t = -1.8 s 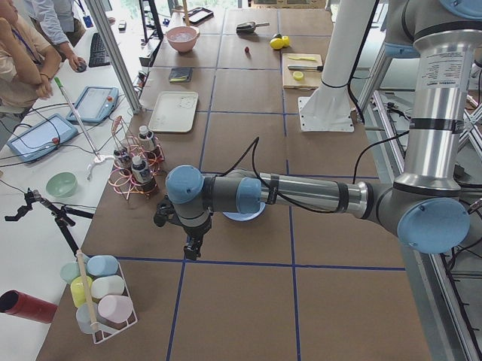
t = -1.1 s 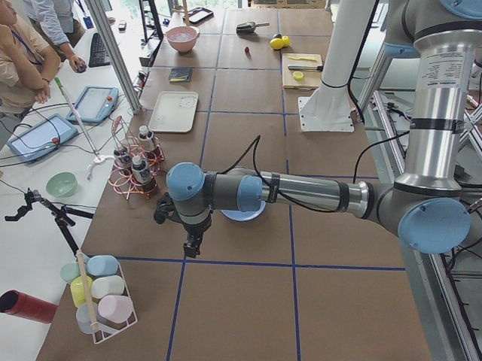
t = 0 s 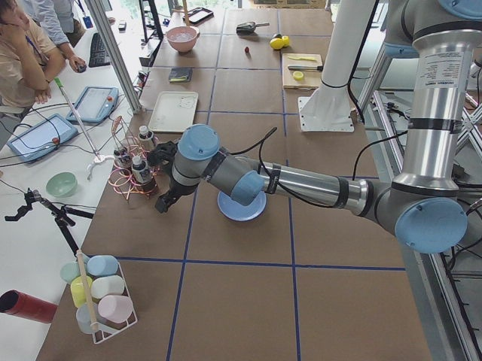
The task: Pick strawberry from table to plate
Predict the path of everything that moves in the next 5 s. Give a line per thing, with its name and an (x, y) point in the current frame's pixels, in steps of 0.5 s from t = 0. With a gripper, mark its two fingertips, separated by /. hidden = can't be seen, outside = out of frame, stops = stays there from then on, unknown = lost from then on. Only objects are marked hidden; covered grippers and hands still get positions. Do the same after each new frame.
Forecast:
blue plate: (242, 204) (242, 198) (243, 195) (243, 193) (244, 191) (238, 177) (227, 150) (227, 123) (233, 112) (240, 111) (245, 110)
robot's left gripper: (164, 209)/(186, 192) (183, 213)/(200, 196) (205, 228)/(213, 211) (226, 227)/(230, 214) (235, 222)/(238, 212) (236, 210)/(237, 209) (225, 174)/(225, 173) (218, 133)/(218, 132) (237, 125)/(237, 124) (240, 125)/(240, 124) (240, 124)/(241, 121)

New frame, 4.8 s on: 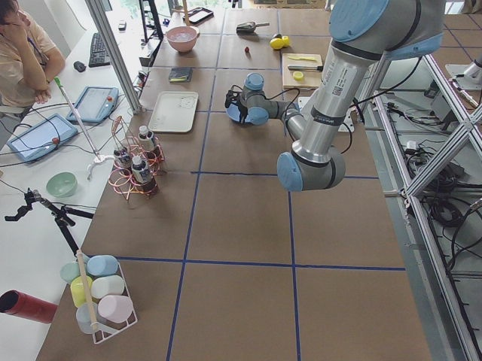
red strawberry: (247, 50) (247, 50) (247, 50) (247, 50) (247, 50) (247, 50) (247, 50) (245, 51) (242, 53) (235, 77) (232, 94)
robot's left gripper: (240, 123)/(240, 123) (231, 128)/(235, 118) (186, 151)/(201, 140) (165, 218)/(181, 198) (181, 259)/(193, 235) (185, 262)/(197, 237) (185, 261)/(197, 236) stops
robot's right gripper: (231, 9)/(227, 3) (230, 9)/(226, 3) (229, 18)/(224, 14) (233, 33)/(230, 27) (243, 42)/(240, 35) (246, 50)/(243, 42) (244, 53)/(241, 46) (243, 52)/(242, 49) (234, 59)/(233, 57) (227, 80)/(226, 77) (230, 104)/(230, 101)

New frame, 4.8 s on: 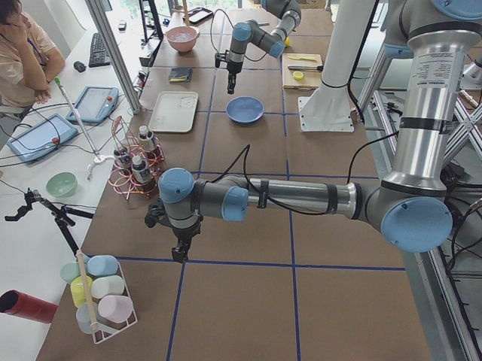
red strawberry: (230, 92) (236, 99) (242, 107) stops
robot's left gripper: (185, 258)/(197, 234) (184, 258)/(196, 233) (184, 258)/(196, 234) (184, 258)/(196, 234) (183, 255)/(196, 231) (185, 255)/(198, 231) (187, 255)/(199, 231) (191, 255)/(203, 230) (203, 253)/(213, 228) stops
robot's right gripper: (228, 97)/(227, 94) (234, 110)/(234, 106) (238, 112)/(238, 108) (239, 113)/(239, 108) (224, 100)/(224, 89) (209, 62)/(205, 54) (216, 24)/(210, 17) (229, 12)/(226, 5) (236, 10)/(234, 3) stops

